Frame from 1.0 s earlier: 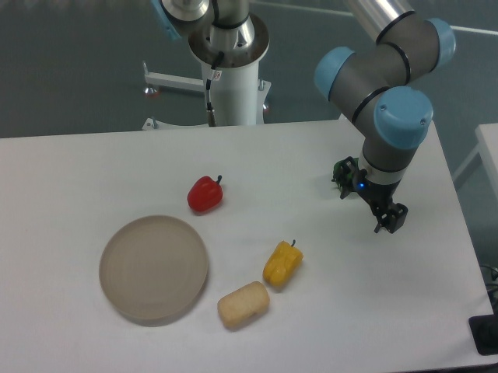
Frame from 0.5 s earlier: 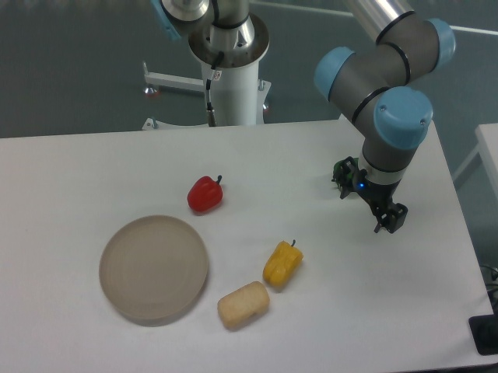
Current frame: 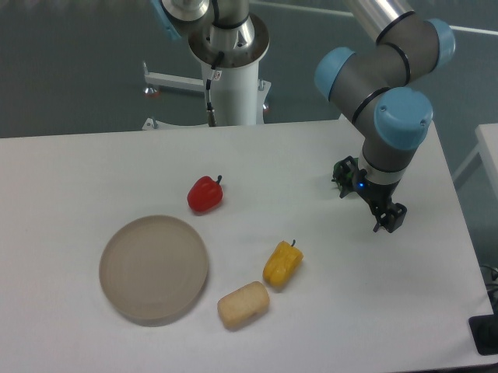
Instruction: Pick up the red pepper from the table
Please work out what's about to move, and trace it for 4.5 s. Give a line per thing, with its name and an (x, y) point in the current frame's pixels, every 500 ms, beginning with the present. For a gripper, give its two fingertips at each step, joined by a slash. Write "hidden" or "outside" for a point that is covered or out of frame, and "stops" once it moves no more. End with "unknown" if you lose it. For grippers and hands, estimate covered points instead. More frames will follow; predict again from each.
red pepper: (205, 194) (205, 194) (205, 194) (205, 194) (206, 196) (212, 199) (269, 200) (333, 208) (348, 208) (349, 205)
gripper: (377, 227)/(346, 196) (345, 212)/(319, 179) (279, 197)/(253, 167) (231, 196)/(205, 170) (218, 208)/(193, 182) (213, 208)/(203, 197) (268, 202)/(258, 196) (353, 216)/(342, 210) (362, 216)/(352, 208) (353, 210)/(344, 202)

